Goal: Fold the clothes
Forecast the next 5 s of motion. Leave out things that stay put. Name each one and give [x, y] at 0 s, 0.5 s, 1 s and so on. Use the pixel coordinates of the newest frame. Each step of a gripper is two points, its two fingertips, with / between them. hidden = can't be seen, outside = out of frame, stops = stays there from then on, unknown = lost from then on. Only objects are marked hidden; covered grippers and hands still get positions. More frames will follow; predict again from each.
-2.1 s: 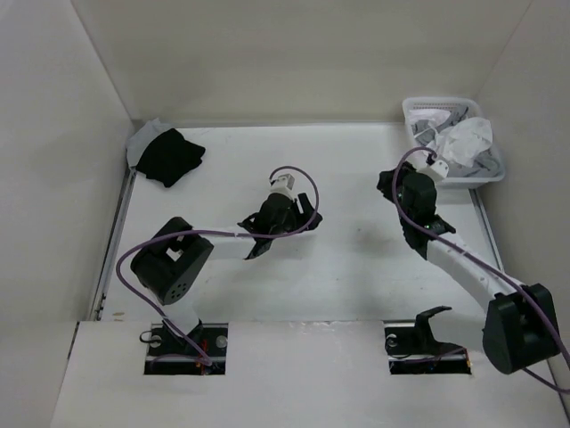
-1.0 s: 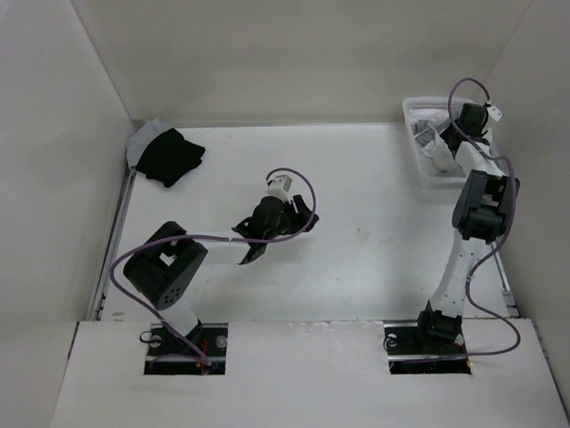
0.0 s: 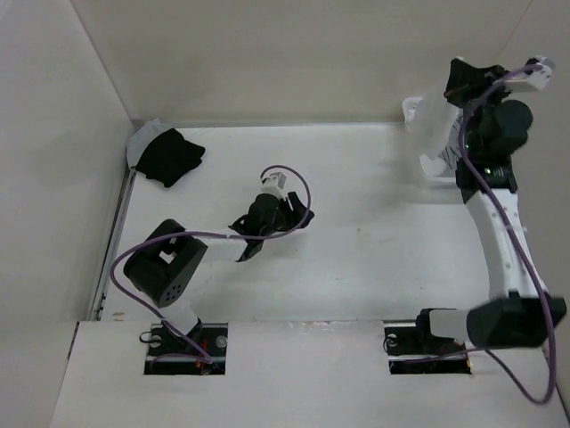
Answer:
white tank top: [436, 130] [374, 183] [331, 213] [299, 180] [291, 223] [291, 223] [291, 223] [293, 222] [309, 224] [327, 234] [314, 224]
robot's left gripper: [300, 214]/[312, 213] [251, 187]/[263, 182] [250, 201]/[260, 195] [244, 194]/[253, 188] [236, 227]/[242, 224] [246, 243]/[254, 240] [247, 237]/[255, 234] [244, 236]/[252, 233] [245, 233]/[253, 230] [270, 240]/[283, 238] [304, 229]/[306, 229]
robot's right gripper: [458, 59]/[458, 59] [423, 79]/[423, 79] [329, 137]/[329, 137] [293, 169]/[294, 169] [325, 214]/[325, 214] [297, 248]/[306, 246] [295, 250]/[299, 248] [298, 253]/[300, 252] [308, 198]/[308, 198] [368, 200]/[368, 200] [372, 201]/[372, 201]

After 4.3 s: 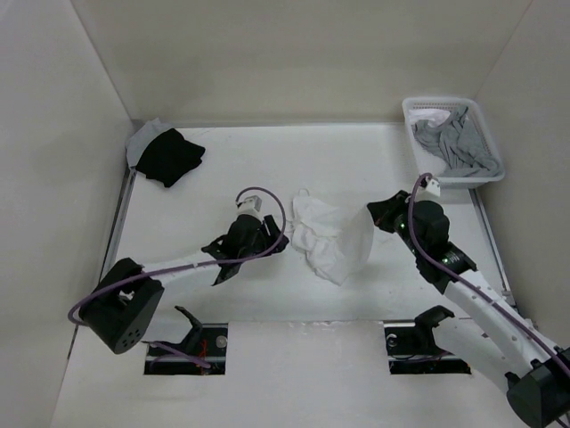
white tank top: [331, 237] [318, 228] [305, 218] [295, 211] [305, 225] [306, 225] [306, 225] [306, 224] [308, 200] [300, 210] [293, 164]
robot's left gripper: [273, 241]/[287, 239] [303, 227]/[306, 227] [265, 137]/[268, 136] [251, 131]/[254, 131] [253, 175]/[260, 173] [260, 261]/[271, 261] [264, 261]/[275, 258] [269, 256]/[271, 256] [241, 160]/[244, 159] [219, 129]/[221, 128] [228, 109]/[230, 107]
robot's right gripper: [369, 203]/[369, 203] [372, 201]/[372, 201] [378, 202]/[378, 202] [351, 220]/[351, 220] [359, 224]/[359, 224] [360, 225]/[360, 225] [359, 226]/[359, 226] [360, 225]/[360, 225] [388, 176]/[388, 176] [388, 137]/[388, 137] [350, 107]/[350, 107]

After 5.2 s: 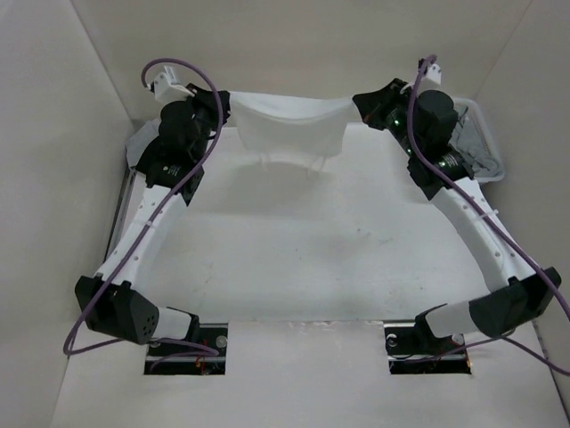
white tank top: [290, 124] [293, 157] [295, 191] [296, 197] [297, 180] [297, 179] [297, 179] [297, 179] [297, 180] [299, 223] [296, 252]
robot's left gripper: [225, 93]/[227, 92] [235, 203]/[237, 202] [238, 247]/[239, 246] [246, 163]/[248, 161] [240, 160]/[247, 152] [240, 207]/[246, 201] [241, 201]/[246, 196] [244, 199]/[246, 197] [245, 201]/[246, 199] [235, 207]/[236, 206] [233, 215]/[235, 213]
robot's right gripper: [356, 95]/[356, 95] [353, 212]/[353, 212] [349, 255]/[349, 255] [355, 176]/[355, 176] [351, 152]/[358, 159] [347, 193]/[349, 195] [347, 210]/[353, 214] [344, 207]/[346, 209] [346, 209]/[346, 209] [364, 221]/[364, 221] [355, 219]/[355, 219]

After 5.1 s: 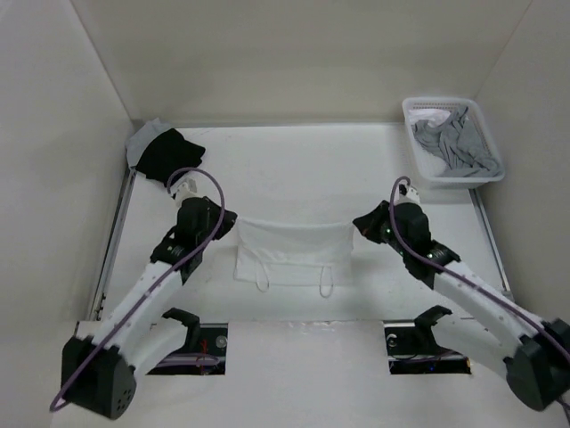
white tank top: [294, 252] [294, 234] [297, 235] [301, 242] [301, 242] [300, 241] [297, 239] [297, 239] [318, 239] stops
robot's left gripper: [233, 215]/[235, 213] [238, 198]/[239, 196] [235, 237]/[237, 235] [234, 256]/[239, 252] [264, 231]/[268, 229] [248, 233]/[252, 229] [242, 225]/[247, 221] [242, 218]/[247, 214] [260, 218]/[266, 215] [259, 215]/[265, 211] [251, 215]/[257, 211]
robot's right gripper: [355, 219]/[355, 219] [354, 197]/[354, 197] [359, 236]/[359, 236] [354, 249]/[358, 251] [345, 221]/[345, 221] [355, 229]/[355, 229] [353, 223]/[361, 228] [345, 239]/[345, 240] [370, 221]/[370, 221] [322, 226]/[323, 226] [292, 237]/[302, 235]

